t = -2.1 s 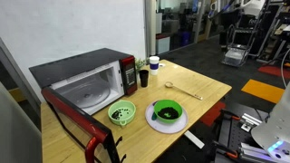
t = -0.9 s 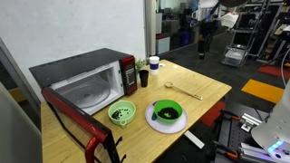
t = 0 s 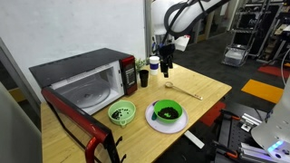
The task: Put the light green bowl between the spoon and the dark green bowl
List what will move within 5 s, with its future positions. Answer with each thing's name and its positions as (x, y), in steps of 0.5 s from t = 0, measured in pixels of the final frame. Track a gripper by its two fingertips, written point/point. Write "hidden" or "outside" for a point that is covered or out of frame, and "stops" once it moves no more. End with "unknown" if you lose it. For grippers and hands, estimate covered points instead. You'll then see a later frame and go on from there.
gripper: (170, 68)/(167, 76) (156, 79)/(152, 87) (156, 78)/(152, 87) (156, 79)/(152, 87) (150, 84)/(145, 92) (143, 93)/(139, 102) (136, 96)/(132, 105) (133, 98)/(128, 107) (132, 101)/(127, 109) (131, 104)/(129, 108) (130, 105)/(129, 106)

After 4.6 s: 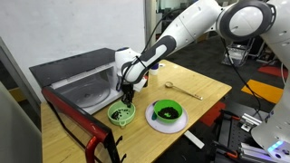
light green bowl: (121, 113) (124, 114) (122, 116) (121, 117) (132, 106) (144, 93) (154, 82) (162, 74) (167, 72) (169, 72) (169, 72)
gripper: (131, 104)/(129, 107) (130, 105)/(129, 106) (129, 105)/(128, 106) (126, 106)/(126, 107) (133, 101)/(132, 102) (147, 88)/(147, 89) (158, 75)/(158, 76) (166, 70)/(165, 71) (173, 69)/(172, 69) (175, 69)/(175, 69) (175, 69)/(175, 69)

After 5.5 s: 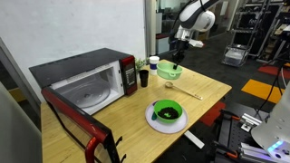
light green bowl: (169, 72) (172, 66) (173, 68) (172, 73) (173, 79) (174, 85) (173, 89) (172, 90) stops
gripper: (176, 69)/(175, 69) (179, 64)/(178, 64) (180, 67)/(179, 67) (180, 71)/(179, 71) (181, 77)/(180, 77) (182, 82)/(181, 82) (181, 85)/(180, 85) (179, 85)/(179, 85) (178, 86)/(178, 86) (176, 86)/(176, 86) (176, 85)/(174, 87)

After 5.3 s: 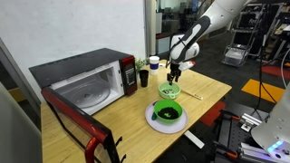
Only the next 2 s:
gripper: (176, 82)/(171, 85) (184, 73)/(178, 78) (193, 73)/(188, 80) (188, 79)/(187, 88) (187, 79)/(187, 89)

